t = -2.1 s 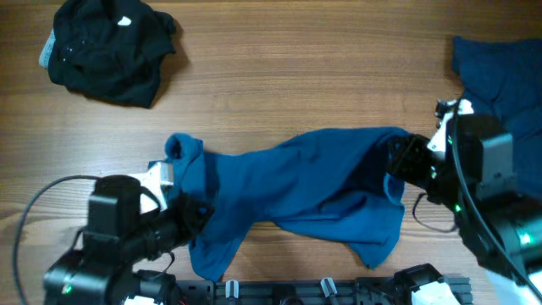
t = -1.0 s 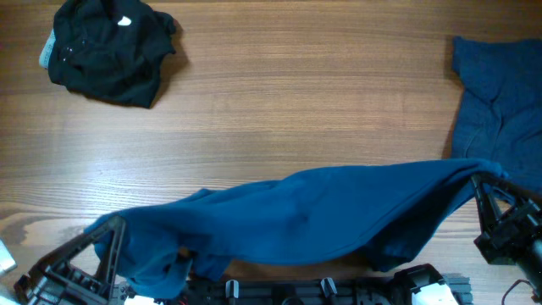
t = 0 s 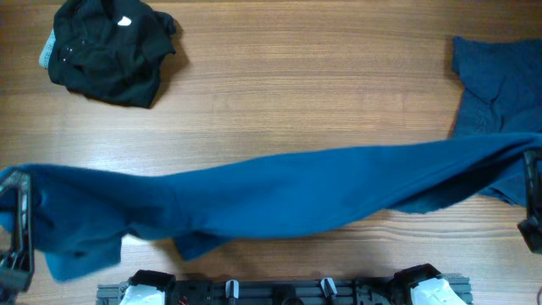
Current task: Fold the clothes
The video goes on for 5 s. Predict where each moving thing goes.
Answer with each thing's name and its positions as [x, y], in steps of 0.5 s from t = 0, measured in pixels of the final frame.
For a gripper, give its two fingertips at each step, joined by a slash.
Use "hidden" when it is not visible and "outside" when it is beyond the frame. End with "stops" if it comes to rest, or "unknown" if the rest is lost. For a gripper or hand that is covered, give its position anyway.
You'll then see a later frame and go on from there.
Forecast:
teal blue t-shirt: [256, 194] [257, 203] [270, 166] [281, 128] stops
robot's left gripper: [25, 159]/[25, 159] [20, 164]/[20, 164] [137, 8]/[137, 8] outside outside [158, 5]/outside [184, 69]/[220, 56] [215, 131]/[251, 126] [217, 165]/[248, 159] [212, 182]/[240, 176] [211, 180]/[241, 171]
robot's right gripper: [531, 147]/[532, 147] outside [433, 34]/[434, 34] [412, 6]/[412, 6] [411, 9]/[416, 12] [415, 8]/[459, 27] [382, 59]/[425, 75] [362, 117]/[402, 130] [346, 150]/[377, 161] [357, 175]/[361, 177] [359, 180]/[362, 182]

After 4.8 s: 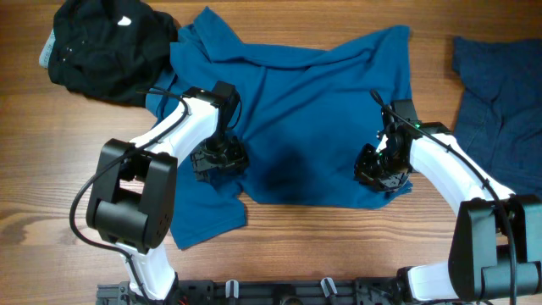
teal blue t-shirt: [280, 127] [280, 127] [282, 128] [284, 128] [286, 129] [291, 132] [294, 134] stops
robot's left gripper: [211, 181]/[240, 172] [210, 180]/[243, 170] [211, 179]/[248, 167] [214, 177]/[250, 165] [223, 176]/[259, 162] [210, 185]/[245, 168] [212, 175]/[246, 160] [213, 186]/[240, 173] [229, 193]/[229, 192] [214, 206]/[227, 199] [185, 199]/[220, 176]
robot's right gripper: [356, 179]/[360, 181] [365, 182]/[369, 184] [371, 183]/[375, 186] [375, 191]/[378, 193] [398, 197]/[400, 199] [413, 203]/[414, 205] [414, 191]/[420, 196] [384, 159]/[416, 183] [382, 159]/[414, 182] [383, 159]/[415, 182] [399, 164]/[431, 193]

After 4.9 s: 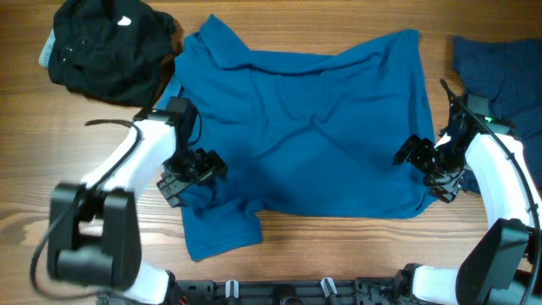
robot's left gripper: [187, 203]/[221, 181] [182, 193]/[217, 169] [182, 196]/[217, 172] [182, 196]/[217, 172] [182, 196]/[217, 172] [182, 196]/[217, 172] [182, 196]/[217, 172] [182, 181]/[219, 158] [197, 114]/[235, 97] [204, 124]/[240, 108] [187, 142]/[229, 125]
robot's right gripper: [396, 164]/[429, 191] [406, 177]/[423, 195] [431, 182]/[431, 182] [431, 198]/[431, 198] [423, 197]/[423, 197] [430, 215]/[430, 215] [440, 231]/[441, 232] [440, 173]/[448, 185] [365, 114]/[388, 121] [360, 121]/[391, 134] [376, 142]/[417, 159]

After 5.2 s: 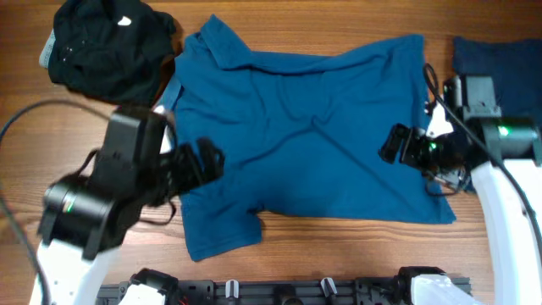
robot's left gripper: [177, 174]/[220, 155] [168, 219]/[209, 193] [170, 229]/[210, 202] [188, 176]/[224, 152] [196, 180]/[233, 156] [188, 210]/[227, 185] [193, 217]/[235, 196] [182, 234]/[224, 208] [193, 242]/[230, 217] [187, 238]/[222, 211] [181, 235]/[216, 210]
robot's right gripper: [383, 154]/[426, 172] [393, 173]/[437, 195] [392, 173]/[437, 195] [386, 145]/[428, 163] [379, 144]/[420, 162] [383, 161]/[426, 181] [388, 172]/[432, 193] [392, 177]/[435, 202] [392, 176]/[435, 201] [392, 174]/[435, 197] [392, 171]/[435, 194]

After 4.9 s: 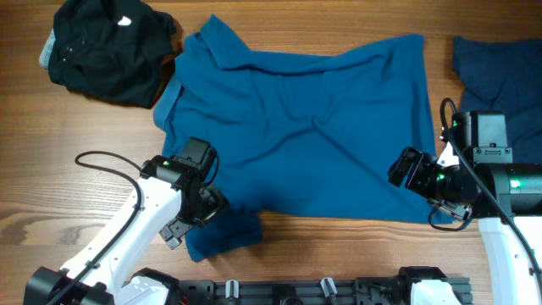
robot's left gripper: [181, 237]/[216, 212] [186, 237]/[220, 212] [176, 233]/[206, 204] [185, 245]/[214, 216] [188, 252]/[216, 224] [191, 254]/[214, 230] stops
robot's right gripper: [392, 171]/[435, 194] [392, 169]/[435, 191] [392, 165]/[434, 187] [392, 164]/[434, 186] [396, 161]/[438, 185] [412, 155]/[449, 188] [426, 182]/[451, 221] [411, 201]/[429, 241] [420, 197]/[435, 236] [424, 191]/[439, 230] [421, 195]/[436, 233]

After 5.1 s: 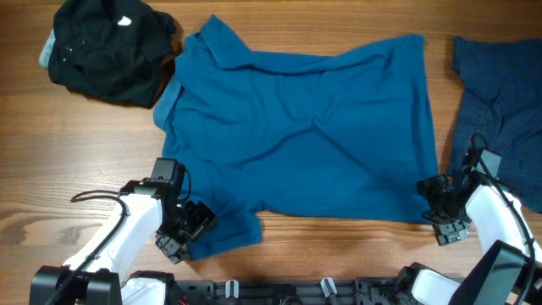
teal blue t-shirt: [296, 137] [296, 137] [296, 138] [289, 144] [292, 137] [295, 130] [297, 123] [297, 119] stops
robot's left gripper: [191, 254]/[215, 229] [199, 248]/[210, 238] [206, 250]/[207, 250] [202, 255]/[203, 254] [201, 238]/[201, 238] [184, 194]/[184, 193] [168, 164]/[168, 164] [167, 144]/[167, 144] [165, 145]/[165, 145] [149, 153]/[170, 124] [145, 162]/[173, 131]
robot's right gripper: [421, 195]/[437, 233] [431, 203]/[434, 211] [426, 204]/[426, 205] [420, 216]/[420, 216] [444, 201]/[445, 201] [451, 194]/[451, 194] [448, 189]/[448, 189] [448, 178]/[448, 178] [422, 158]/[422, 158] [420, 135]/[442, 166] [414, 139]/[443, 170]

